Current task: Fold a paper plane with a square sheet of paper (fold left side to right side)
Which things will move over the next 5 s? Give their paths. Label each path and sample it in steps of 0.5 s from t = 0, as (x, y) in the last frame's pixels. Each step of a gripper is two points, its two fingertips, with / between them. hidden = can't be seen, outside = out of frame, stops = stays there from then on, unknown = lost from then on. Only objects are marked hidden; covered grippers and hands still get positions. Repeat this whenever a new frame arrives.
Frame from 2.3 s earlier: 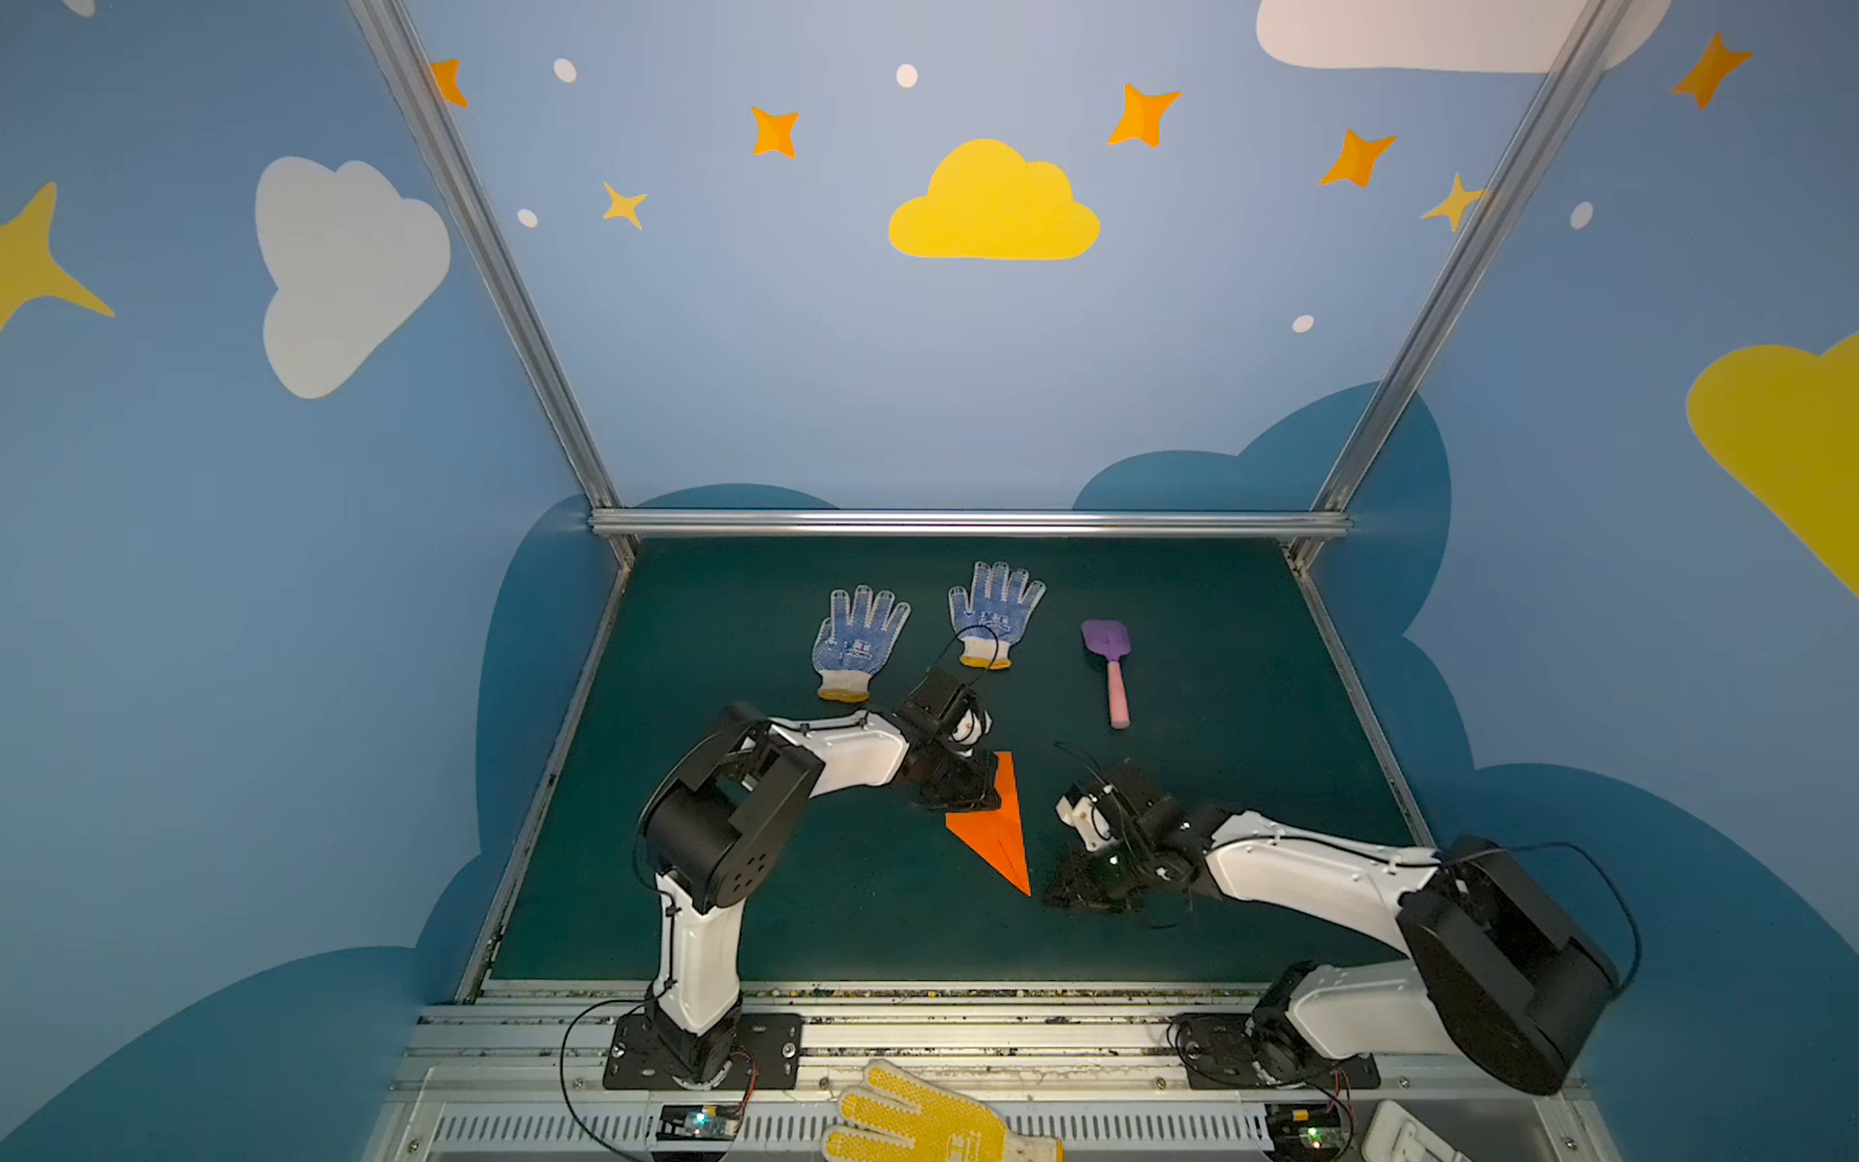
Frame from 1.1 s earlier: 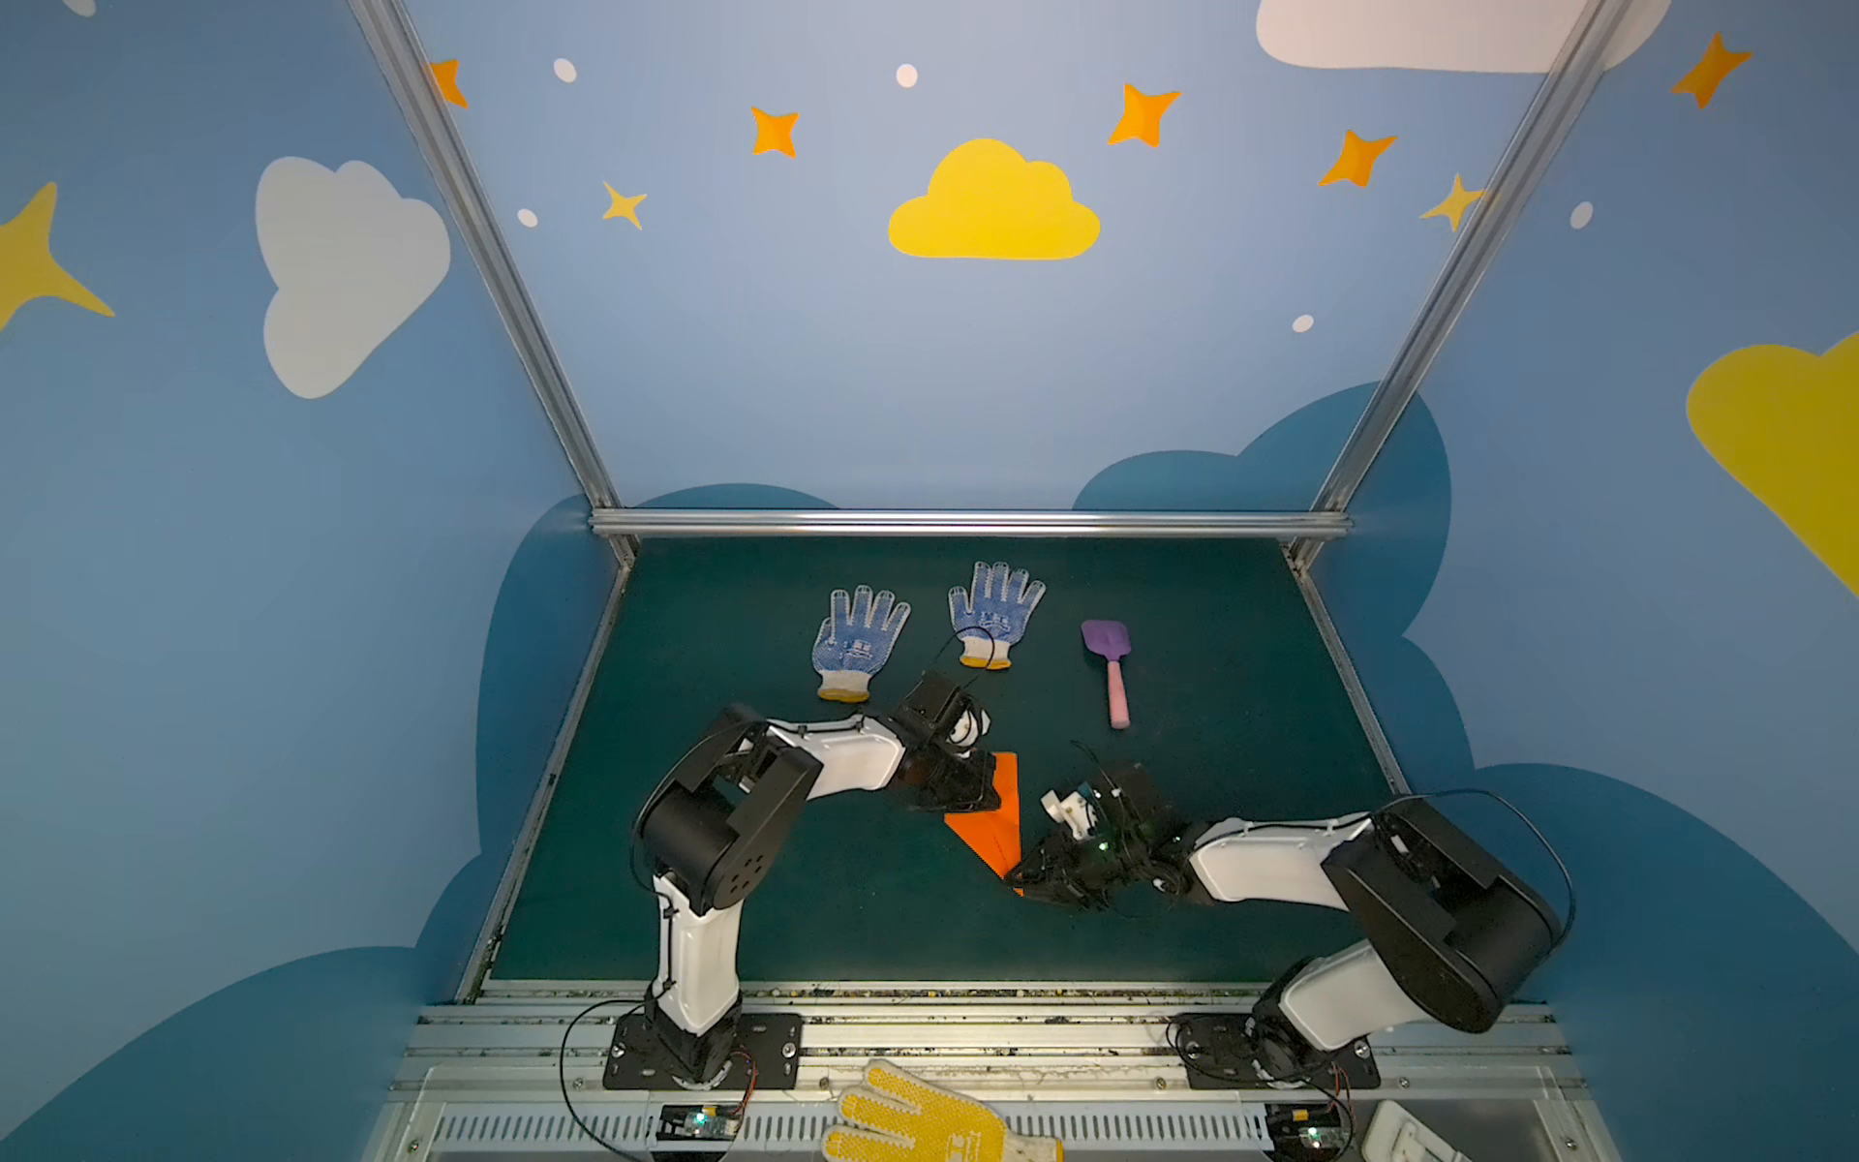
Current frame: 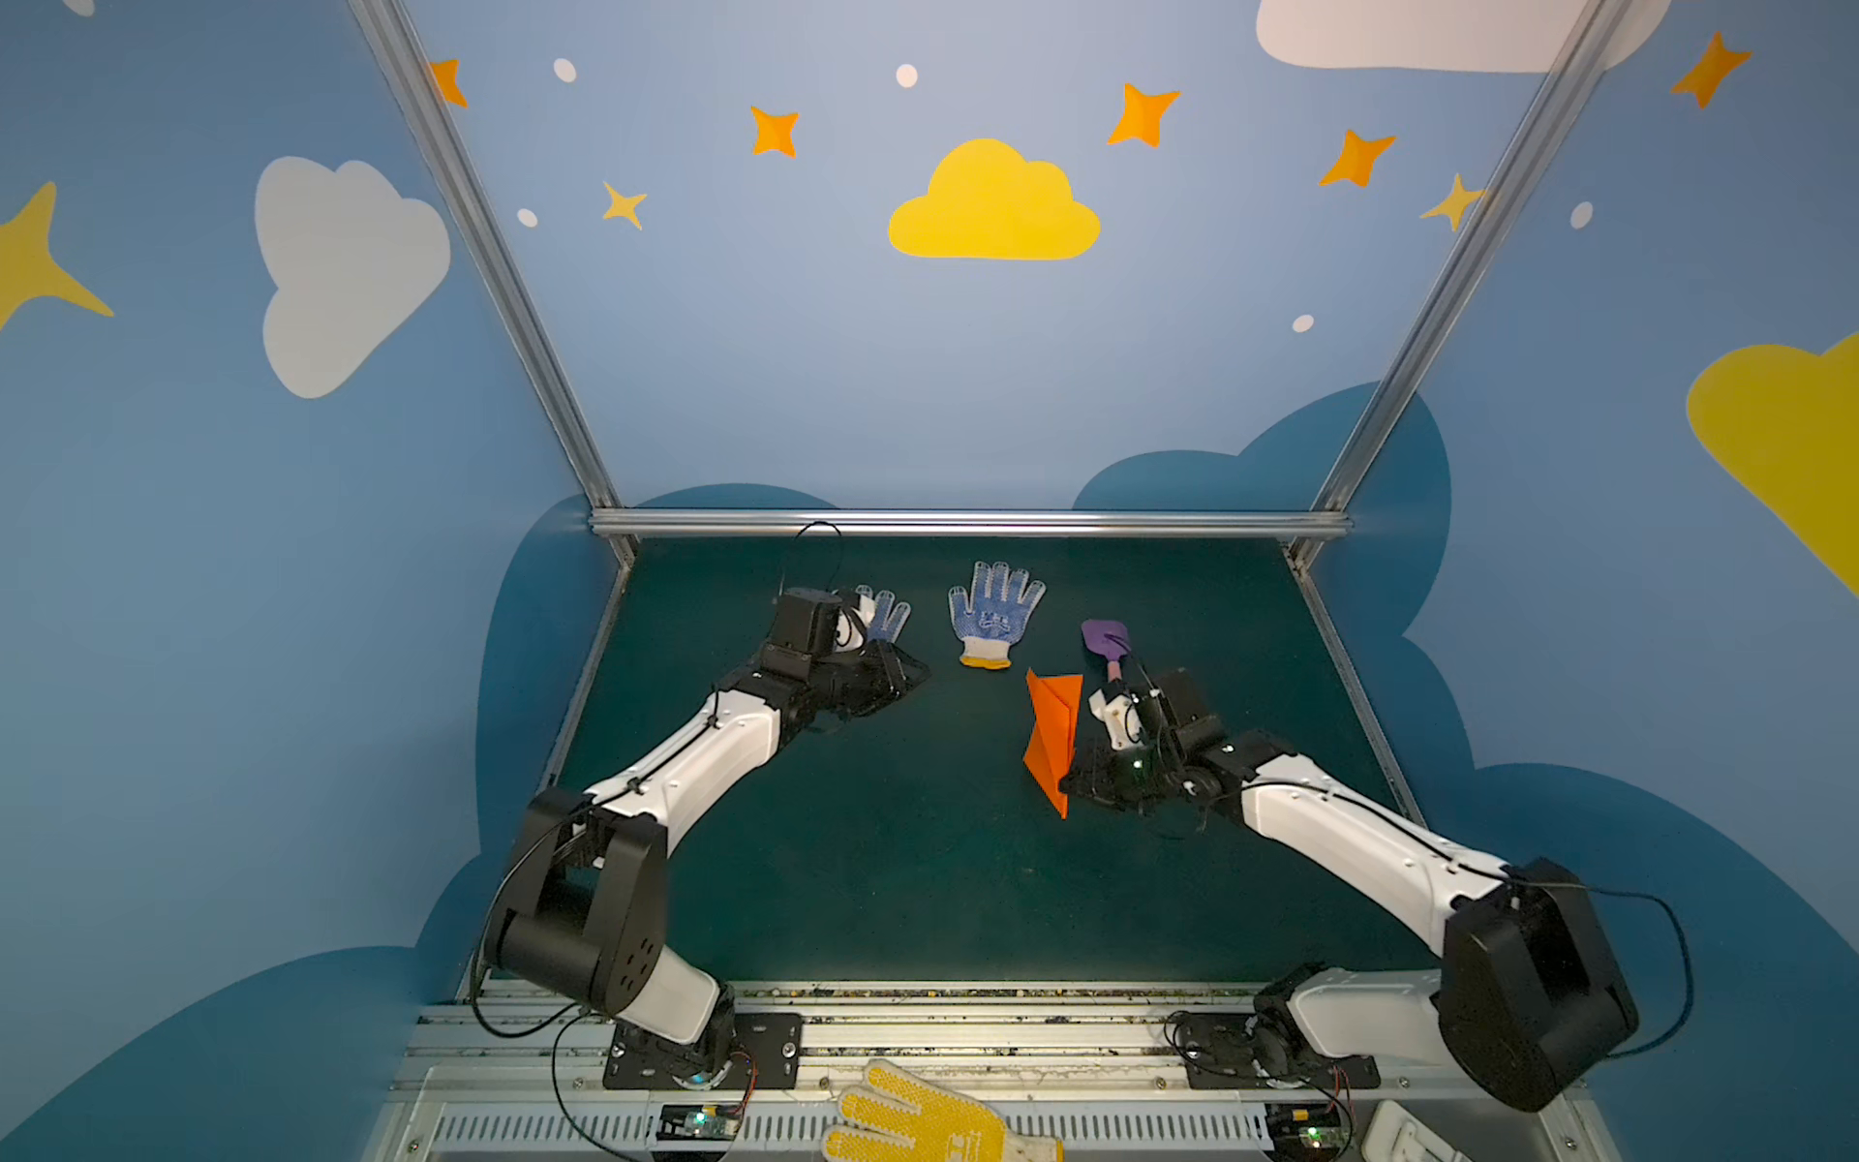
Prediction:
orange paper sheet: (1051, 735) (1159, 770) (1127, 799) (1115, 799) (1112, 799) (1097, 797) (1049, 790) stops
robot's left gripper: (916, 680)/(932, 673) (864, 695)/(887, 680) (851, 691)/(872, 674) (851, 692)/(873, 675) (869, 708)/(893, 690) (893, 725)/(924, 705) (929, 741)/(967, 725) (1025, 805)/(1043, 806) (1061, 808)/(1078, 810) (1040, 803)/(1054, 803) (1027, 801)/(1040, 801)
robot's right gripper: (1062, 785)/(1063, 785) (1176, 799)/(1176, 799) (1124, 856)/(1134, 850) (1069, 832)/(1100, 829) (1136, 838)/(1136, 838) (1106, 835)/(1106, 835) (1039, 801)/(1044, 804) (1120, 786)/(1145, 806) (1118, 820)/(1141, 842) (1109, 815)/(1131, 837) (1096, 808)/(1116, 830)

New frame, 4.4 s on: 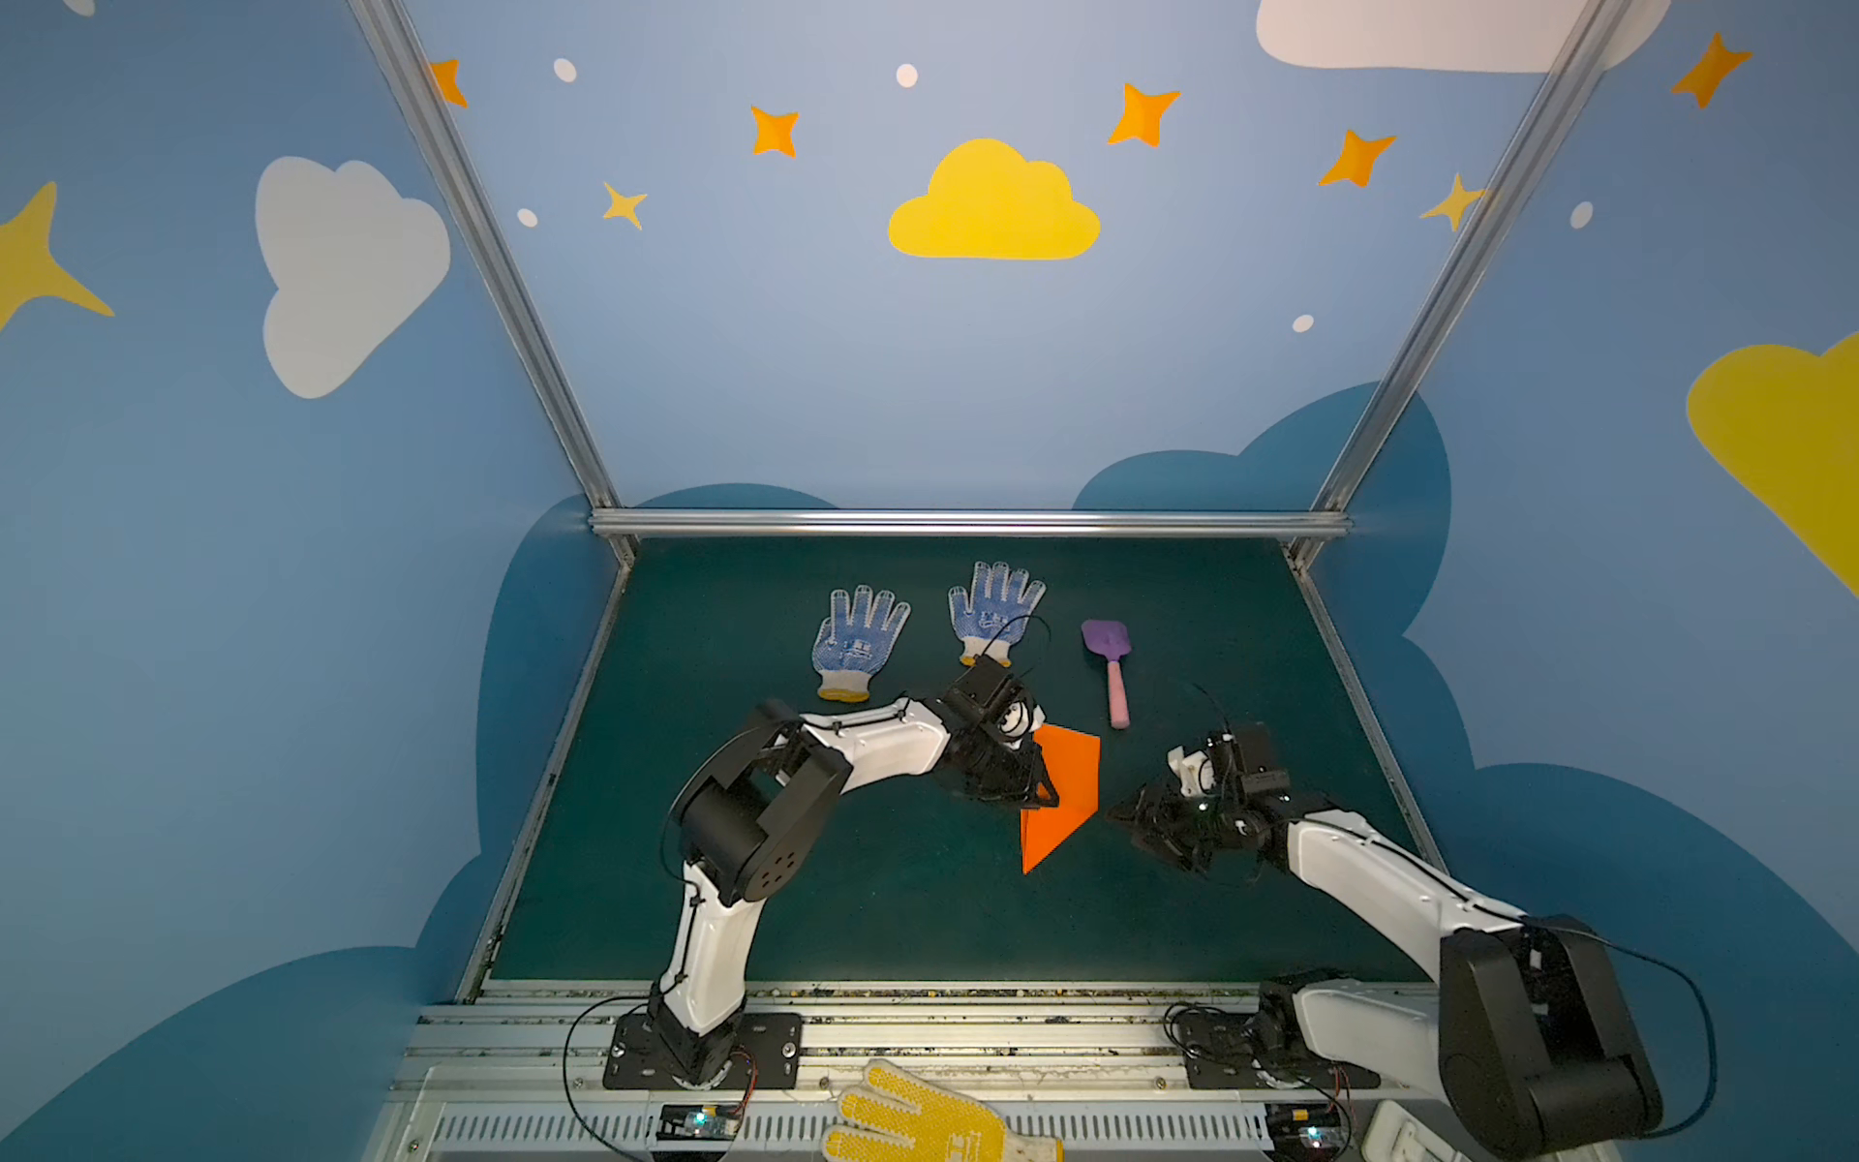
robot's left gripper: (1043, 802)/(1058, 803) (1030, 800)/(1044, 800) (1023, 802)/(1035, 802) (1022, 802)/(1034, 801) (1001, 796)/(1026, 799) (1003, 830)/(1034, 850) (1009, 836)/(1039, 865) (1016, 839)/(1040, 867) (1011, 839)/(1026, 857) stops
robot's right gripper: (1110, 815)/(1133, 836) (1097, 810)/(1118, 832) (1086, 797)/(1103, 817) (1072, 793)/(1075, 796) (1078, 787)/(1078, 787) (1072, 808)/(1072, 808) (1068, 800)/(1068, 800) (1066, 802)/(1066, 802) (1065, 804)/(1065, 804) (1065, 805)/(1065, 805) (1060, 785)/(1080, 804)

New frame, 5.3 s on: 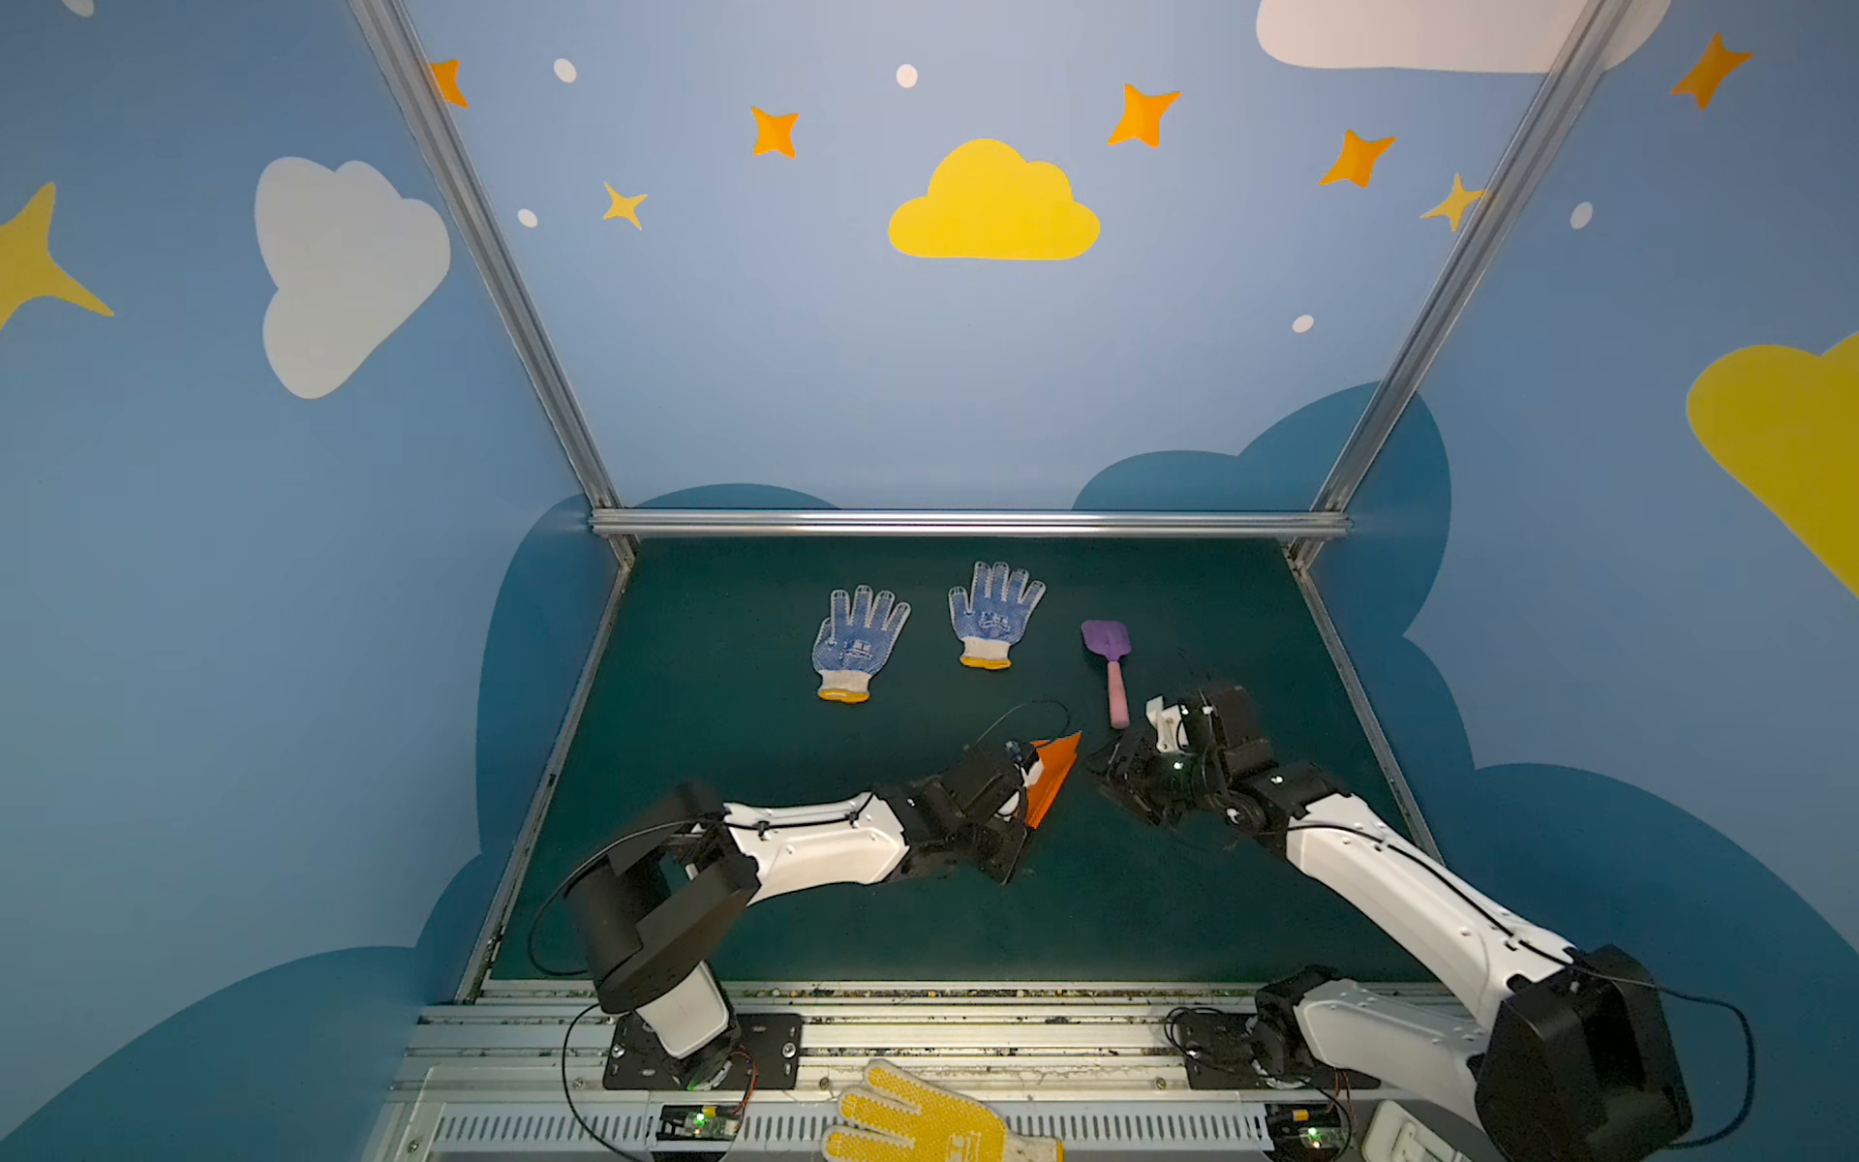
robot's left gripper: (1024, 842)/(1024, 842) (1026, 843)/(1026, 843) (1019, 851)/(1019, 851) (1013, 847)/(1013, 847) (1010, 847)/(1010, 847) (1000, 841)/(1011, 842) (976, 822)/(1010, 832) stops
robot's right gripper: (1080, 764)/(1100, 784) (1074, 818)/(1095, 833) (1065, 831)/(1078, 838) (1040, 808)/(1040, 808) (1024, 801)/(1024, 801) stops

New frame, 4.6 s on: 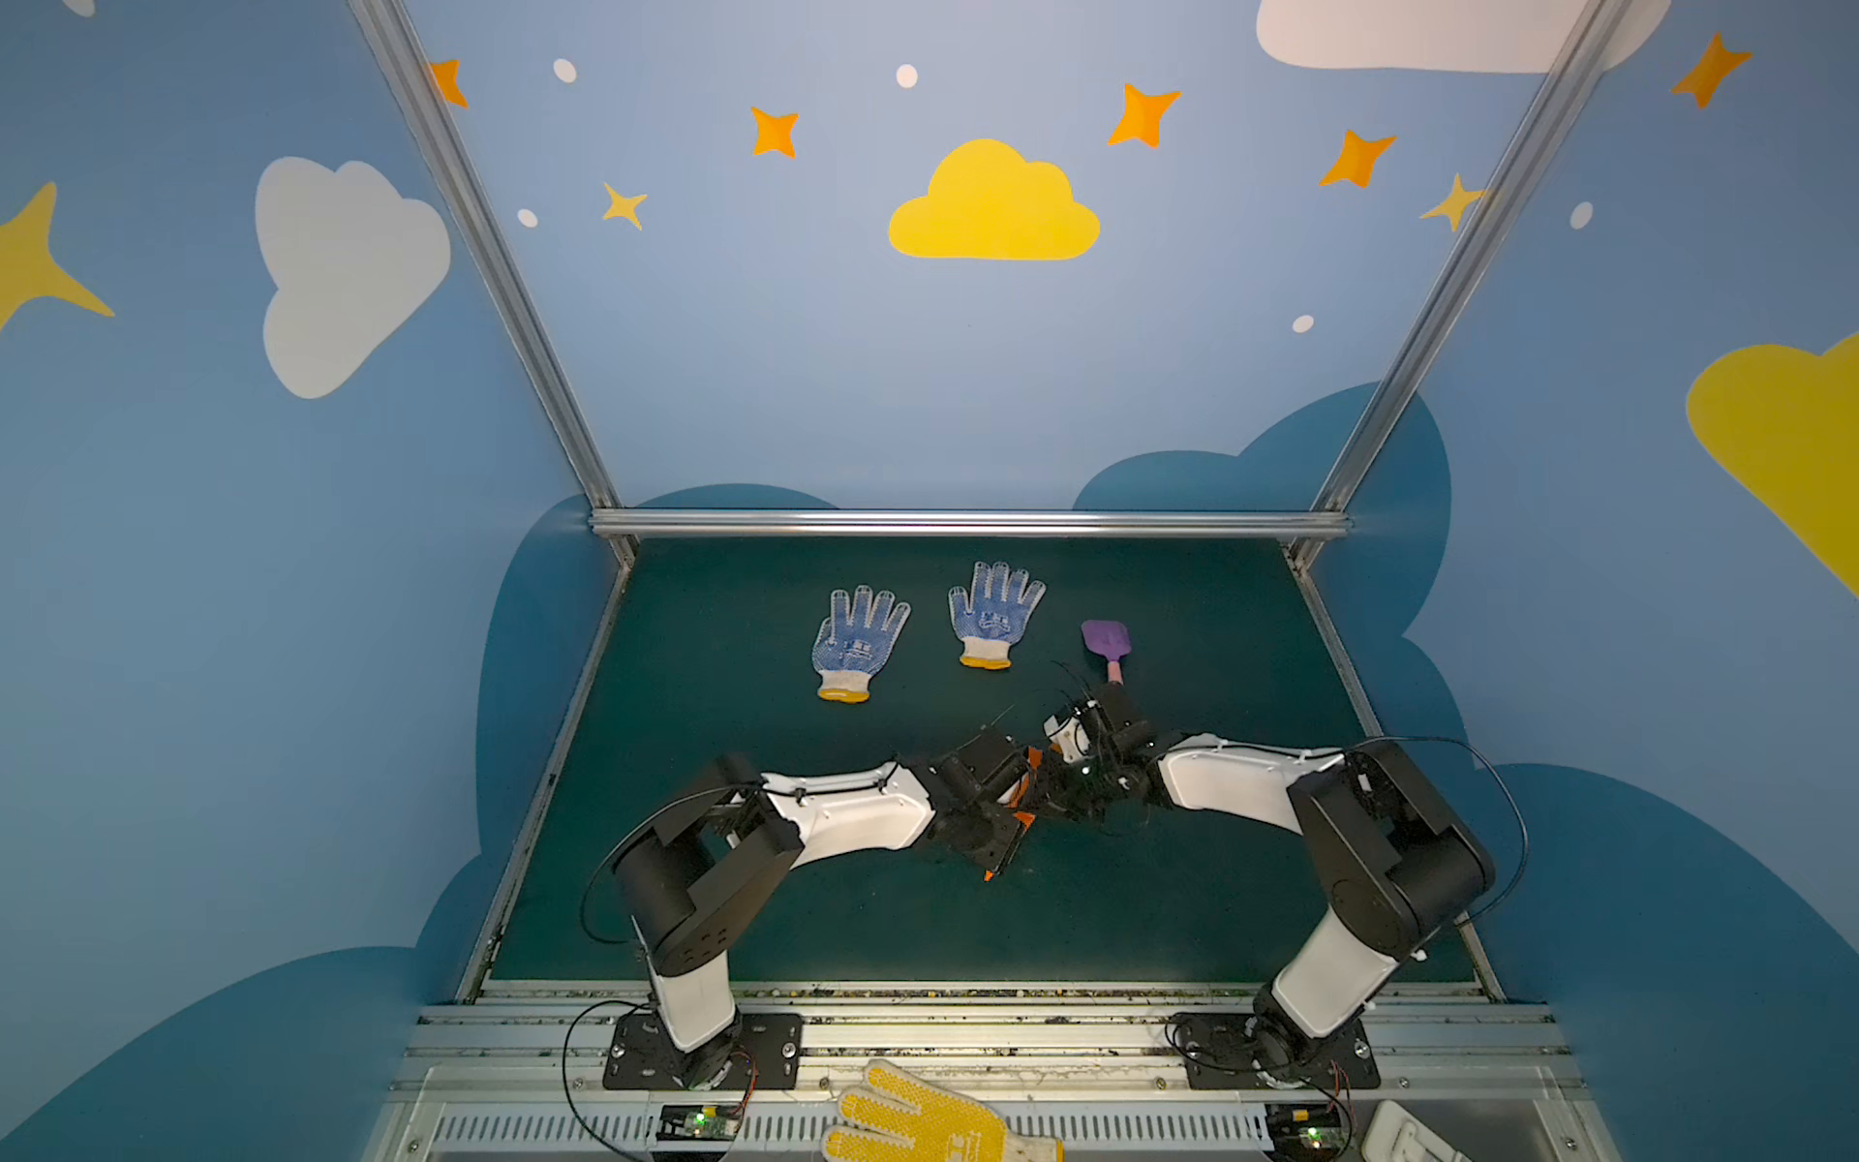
robot's left gripper: (983, 831)/(1013, 853) (987, 833)/(1006, 846) (996, 839)/(1012, 849) (999, 843)/(1015, 853) (987, 844)/(1014, 862) (981, 845)/(1014, 872) (986, 850)/(1010, 873) (992, 857)/(1008, 871) stops
robot's right gripper: (1019, 806)/(1019, 806) (1016, 796)/(1016, 796) (1017, 799)/(1017, 799) (1016, 811)/(1016, 811) (1018, 815)/(1018, 815) (1018, 815)/(1018, 815) (1019, 815)/(1019, 815) (1019, 816)/(1019, 816) (1018, 806)/(1018, 806) (1032, 811)/(1032, 812) (1077, 840)/(1077, 840)

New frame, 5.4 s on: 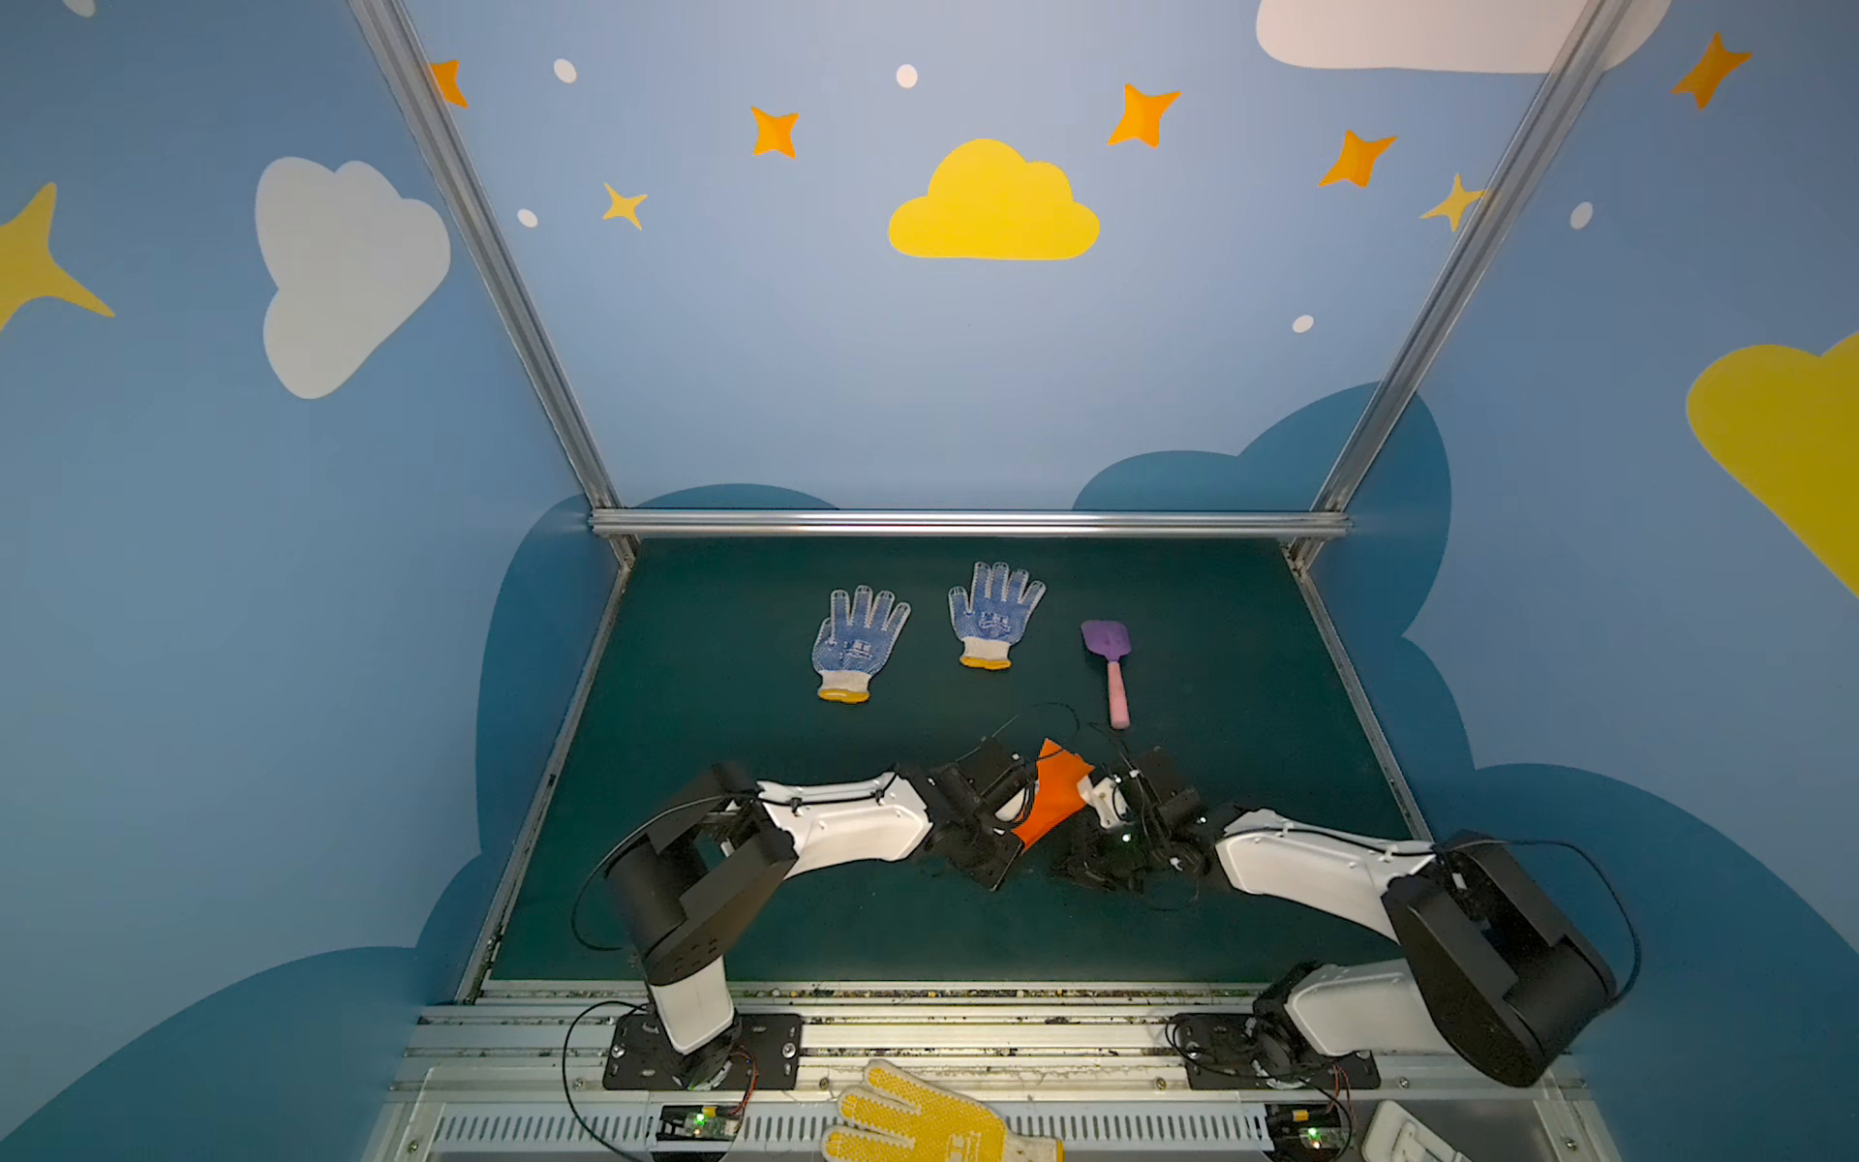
orange paper sheet: (1046, 796) (1031, 794) (1015, 795) (1007, 797) stops
robot's left gripper: (1002, 862)/(1008, 867) (1001, 865)/(1006, 869) (1002, 865)/(1007, 870) (1003, 867)/(1008, 871) (991, 859)/(1008, 871) (972, 832)/(1000, 842) (986, 844)/(1017, 858) (985, 847)/(1015, 864) (986, 815)/(1018, 827) (1019, 819)/(1047, 829) (987, 822)/(1012, 829)
robot's right gripper: (1052, 869)/(1052, 869) (1031, 843)/(1031, 843) (1021, 829)/(1021, 829) (1010, 818)/(1010, 818) (1006, 822)/(1006, 822) (1005, 824)/(1005, 824) (1013, 831)/(1013, 831) (1021, 828)/(1022, 828) (1055, 811)/(1069, 822) (1056, 811)/(1073, 824) (1038, 802)/(1056, 816)

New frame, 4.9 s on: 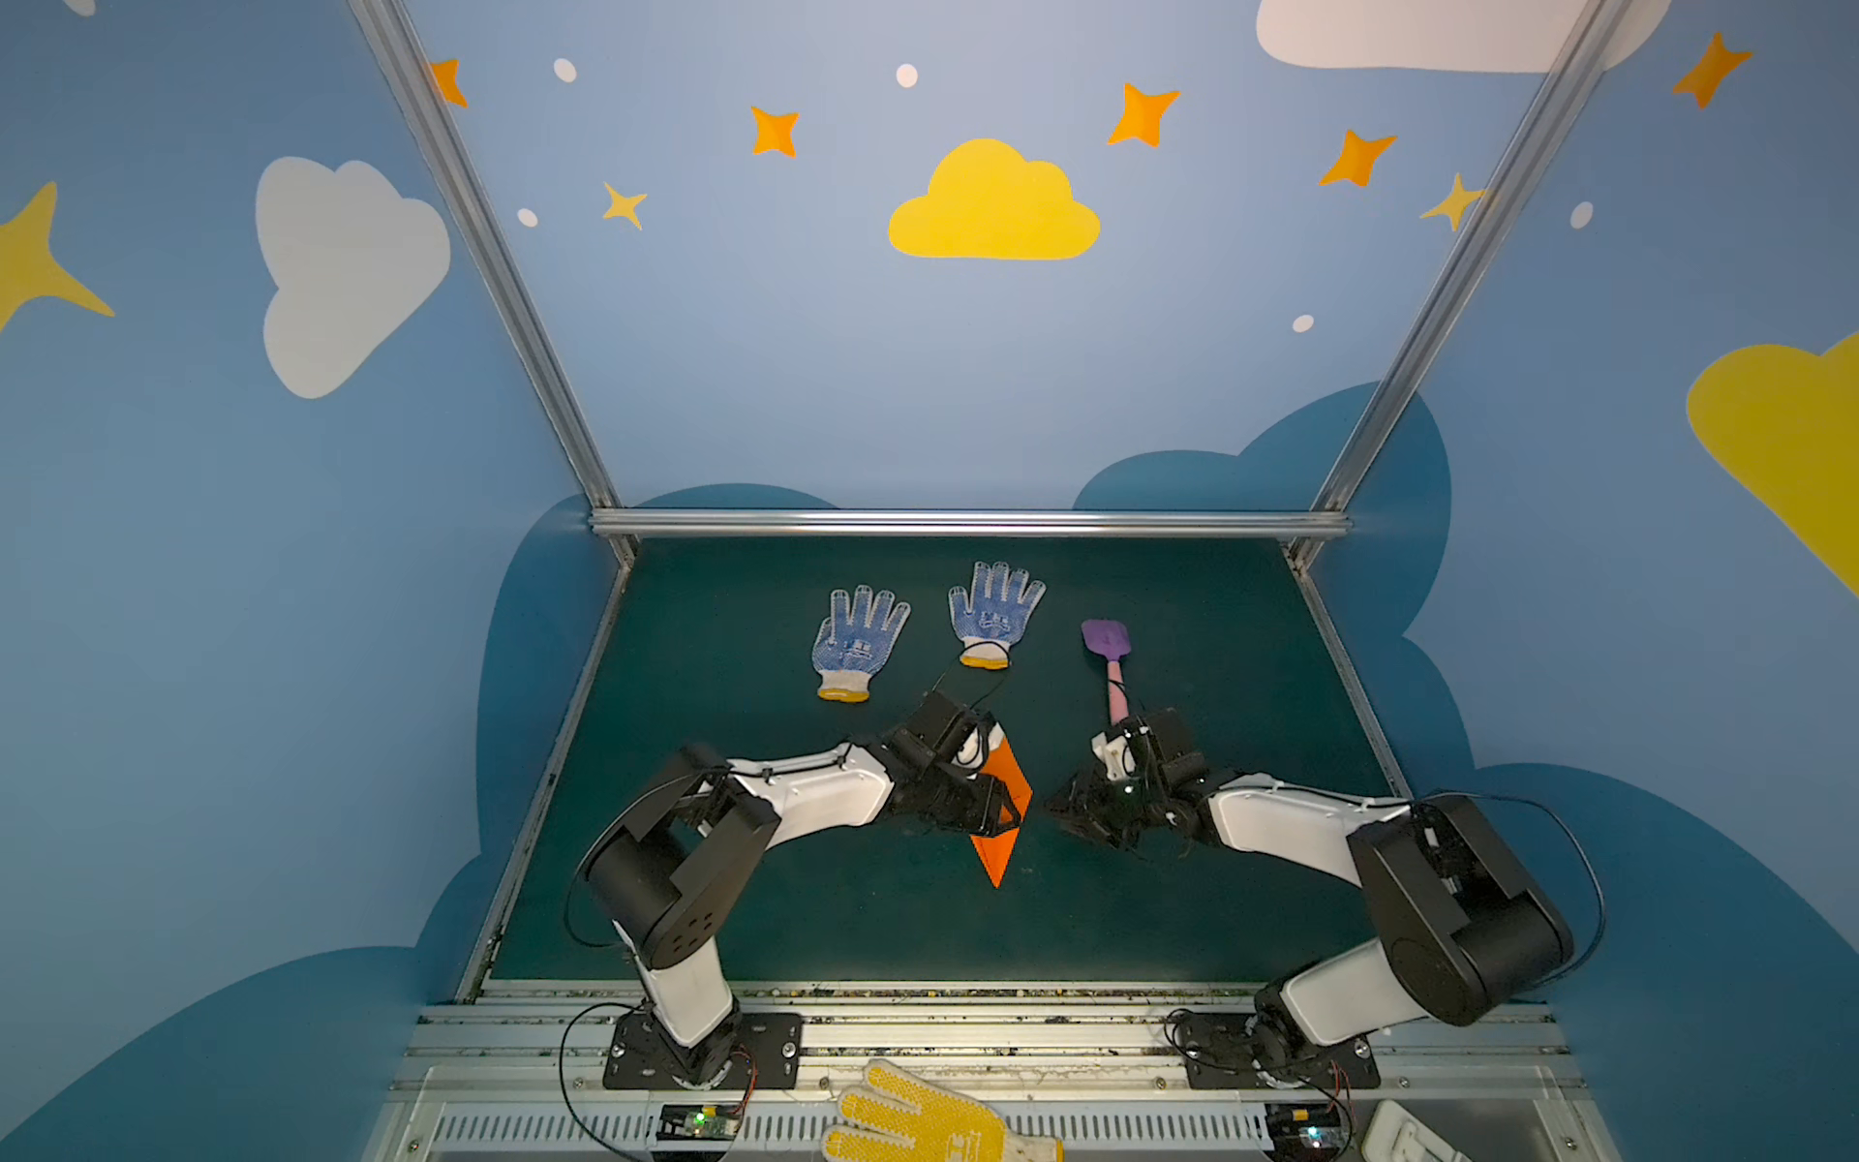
robot's right gripper: (1044, 807)/(1061, 821) (1011, 785)/(1032, 801) (1012, 790)/(1013, 790) (1044, 806)/(1044, 806) (1071, 827)/(1071, 827) (1067, 823)/(1069, 824) (1063, 829)/(1086, 845) (1062, 832)/(1088, 853) (1051, 826)/(1076, 849) (1033, 818)/(1058, 840) (1032, 818)/(1040, 826)

